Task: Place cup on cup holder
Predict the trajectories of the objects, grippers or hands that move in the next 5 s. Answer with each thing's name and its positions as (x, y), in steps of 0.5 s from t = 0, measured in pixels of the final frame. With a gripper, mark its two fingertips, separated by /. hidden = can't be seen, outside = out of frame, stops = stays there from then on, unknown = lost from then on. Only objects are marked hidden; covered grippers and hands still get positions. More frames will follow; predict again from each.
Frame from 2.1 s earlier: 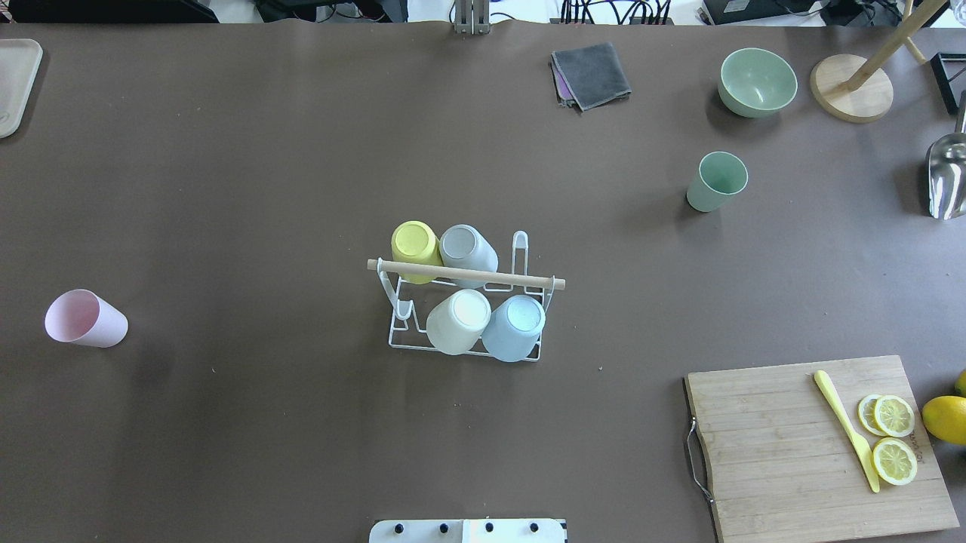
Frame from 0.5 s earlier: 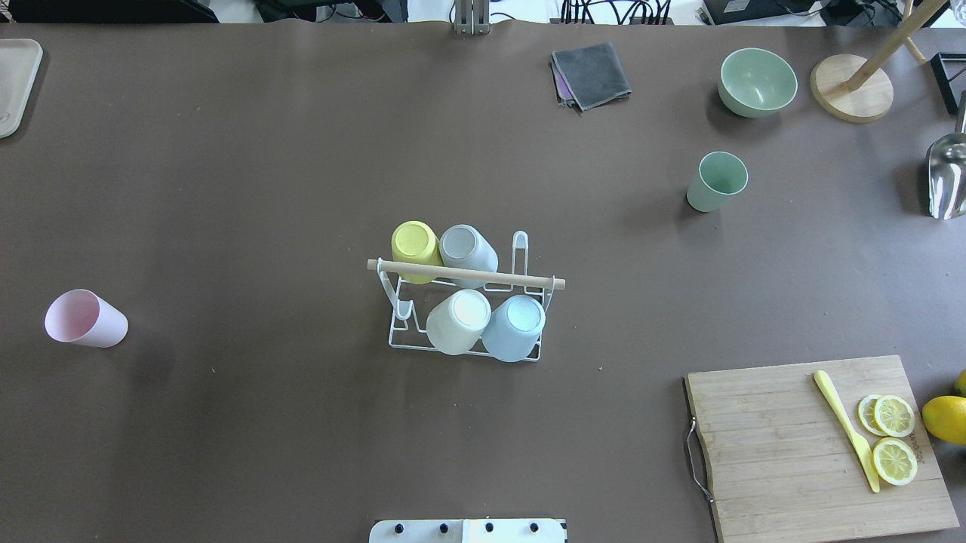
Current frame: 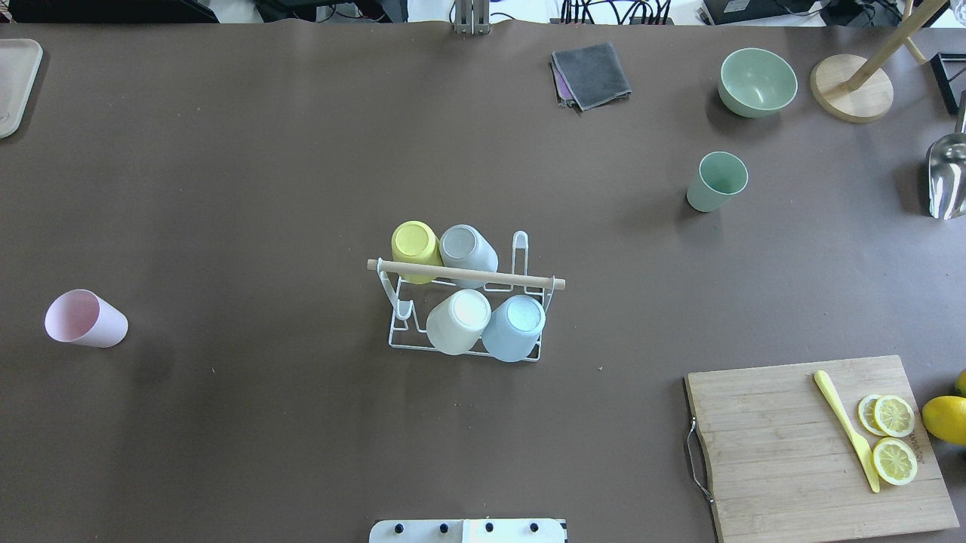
robot's right gripper: outside outside outside outside outside outside outside outside outside (892, 133)/(950, 123) (783, 146)/(837, 136)

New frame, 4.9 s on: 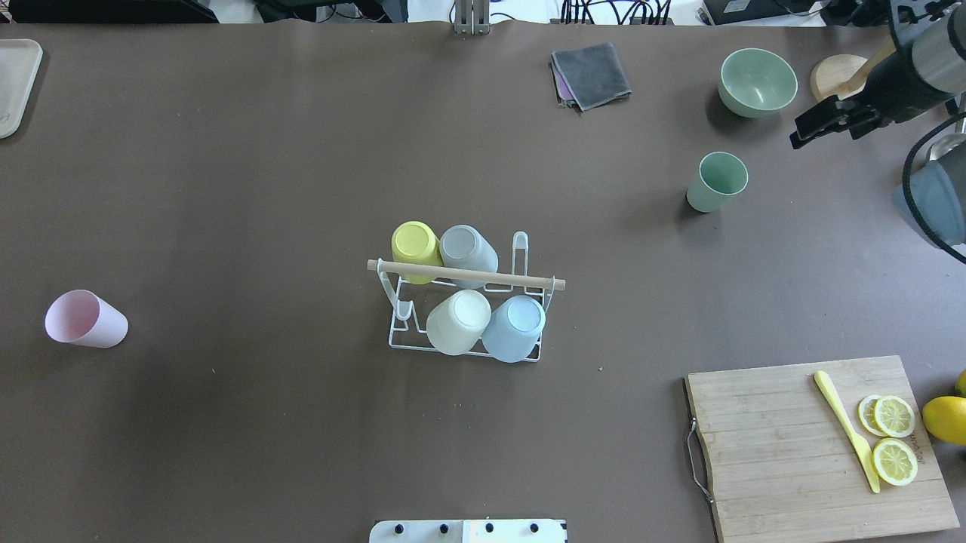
robot's left gripper: outside outside (10, 169)/(71, 190) (46, 213)/(106, 238) (66, 258)/(125, 283) (66, 277)/(118, 305) (66, 272)/(112, 308) (72, 263)/(111, 306) (80, 274)/(114, 319) (69, 283)/(101, 330) (56, 306)/(83, 353)
robot's right gripper: (796, 142)/(852, 133) (728, 137)/(781, 125) (691, 118)/(739, 104) (673, 130)/(716, 110) (676, 151)/(715, 127) (673, 171)/(710, 146) (677, 180)/(714, 154) (680, 198)/(714, 170) (690, 203)/(722, 175) (703, 206)/(726, 183) (703, 167)/(726, 146)

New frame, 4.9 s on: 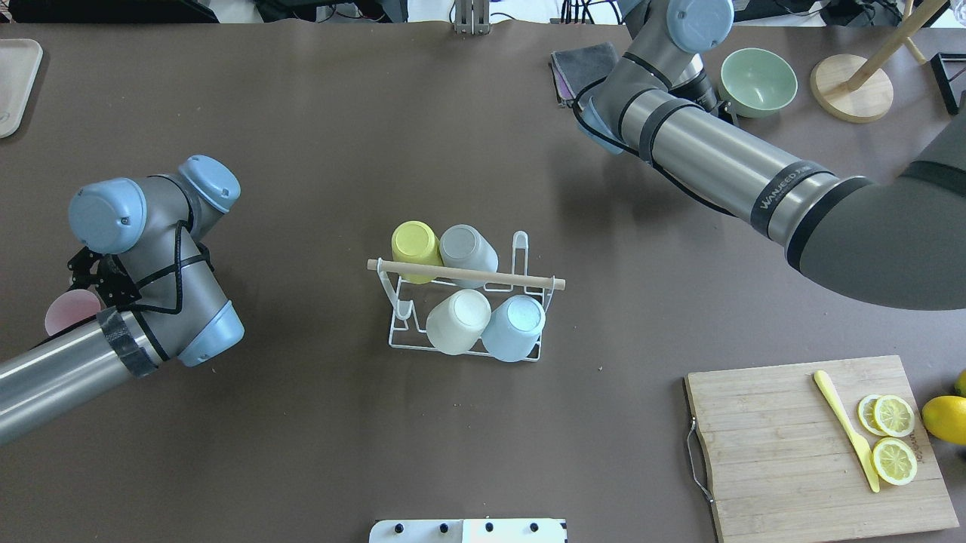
pink cup: (85, 320) (65, 330) hidden (75, 348) (167, 332) (221, 281) (291, 268) (341, 269) (365, 282) (385, 287) (397, 290)
mint green cup: hidden (692, 93) (675, 63) (643, 44) (611, 45) (587, 76) (524, 101) (486, 134) (485, 172) (488, 198) (496, 210)
robot's left gripper: (59, 304)/(87, 351) (37, 320)/(56, 356) (1, 340)/(25, 374) (87, 342)/(113, 374) (162, 333)/(180, 370) (229, 270)/(249, 313) (306, 243)/(333, 282) (350, 261)/(381, 297) (381, 273)/(413, 308) (397, 276)/(428, 311) (397, 277)/(429, 311)
robot's right gripper: (705, 177)/(728, 156) (672, 117)/(696, 95) (648, 88)/(672, 64) (604, 66)/(631, 43) (574, 43)/(603, 25) (557, 75)/(585, 62) (482, 93)/(514, 80) (450, 145)/(476, 125) (462, 181)/(483, 155) (457, 209)/(477, 179) (468, 219)/(487, 189)

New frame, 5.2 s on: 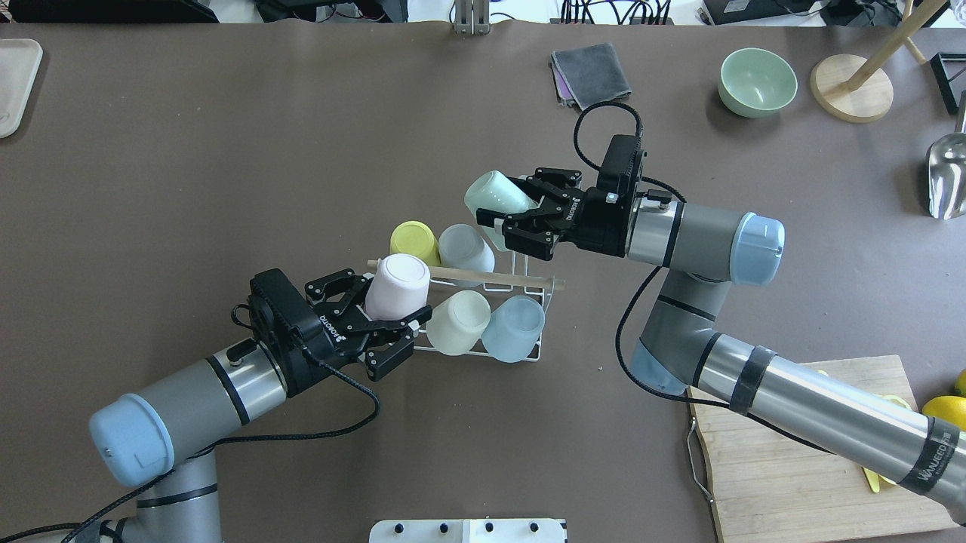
pink cup: (397, 291) (397, 292) (394, 290) (395, 307) (386, 319) (378, 321) stops
mint green cup: (503, 208) (508, 210) (511, 217) (517, 240) (512, 257) (504, 259) stops
white wire cup rack with wooden handle: (466, 297) (466, 297) (466, 297) (463, 297) (453, 298) stops
robot's left gripper: (398, 278)/(429, 312) (397, 280)/(428, 313) (394, 276)/(425, 308) (381, 270)/(426, 312) (370, 271)/(414, 314) (366, 303)/(409, 349) (341, 328)/(382, 378) (275, 305)/(313, 354) (180, 278)/(221, 314) (20, 258)/(74, 274) outside
robot's right gripper: (476, 214)/(494, 184) (484, 217)/(501, 188) (488, 223)/(503, 193) (500, 223)/(517, 190) (500, 193)/(524, 154) (502, 92)/(543, 60) (526, 78)/(582, 50) (627, 88)/(692, 58) (750, 120)/(821, 94) (837, 176)/(906, 164) (942, 193)/outside

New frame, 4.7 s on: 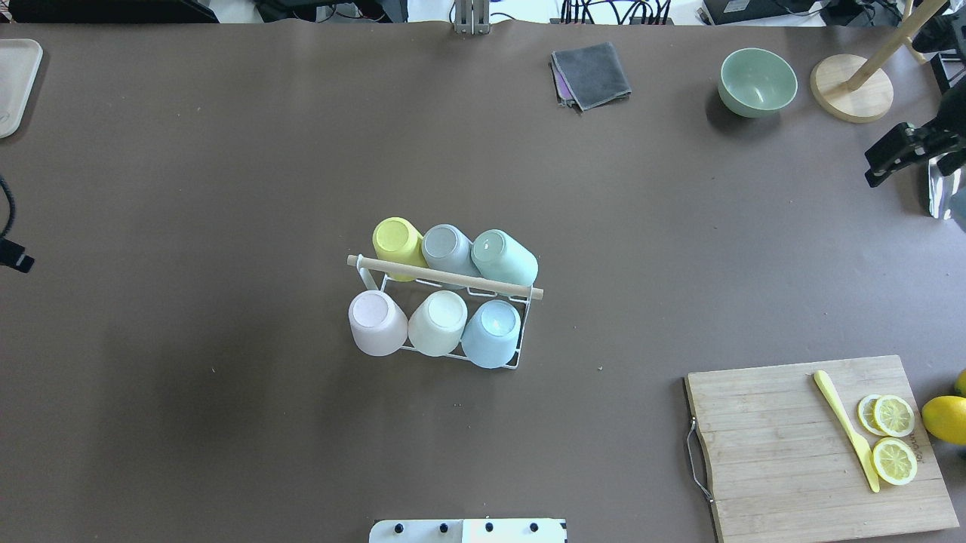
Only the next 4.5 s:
robot's left gripper: outside/(20, 263) outside outside outside outside outside stops
robot's right gripper: (872, 182)/(939, 171) (960, 198)/outside outside outside outside stops

